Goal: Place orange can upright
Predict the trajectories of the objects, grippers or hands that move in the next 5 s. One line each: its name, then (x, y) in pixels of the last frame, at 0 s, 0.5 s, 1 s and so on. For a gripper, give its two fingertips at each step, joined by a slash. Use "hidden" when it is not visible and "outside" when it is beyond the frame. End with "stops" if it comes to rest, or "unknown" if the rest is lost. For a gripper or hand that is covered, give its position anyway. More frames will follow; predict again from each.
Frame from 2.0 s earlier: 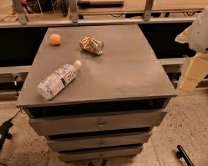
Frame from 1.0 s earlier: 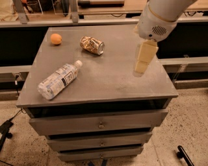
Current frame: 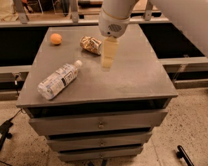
orange can: (92, 45) (92, 45) (92, 45) (92, 45) (92, 45) (92, 45) (92, 45) (91, 46) (89, 44) (86, 41) (81, 36)
robot gripper: (105, 70)/(105, 27) (97, 62)/(99, 25) (89, 51)/(93, 21) (82, 45)/(88, 19) (77, 46)/(84, 21) (76, 51)/(85, 26) (75, 55)/(85, 32) (78, 53)/(85, 37) (77, 50)/(83, 37) (73, 46)/(79, 33) (67, 41)/(72, 28)

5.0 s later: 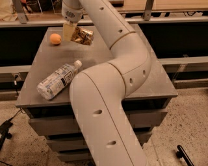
orange can: (81, 36) (82, 34) (91, 28) (100, 27) (106, 27) (106, 30) (104, 37) (102, 43) (100, 44) stops
robot gripper: (67, 41)/(72, 28) (68, 38)/(74, 25) (75, 28)/(81, 18) (86, 23)/(90, 13) (95, 21)/(98, 12) (96, 24)/(99, 15) (95, 31)/(98, 21) (93, 37)/(95, 27) (92, 38)/(94, 28) (91, 38)/(93, 28) (92, 43)/(96, 24)

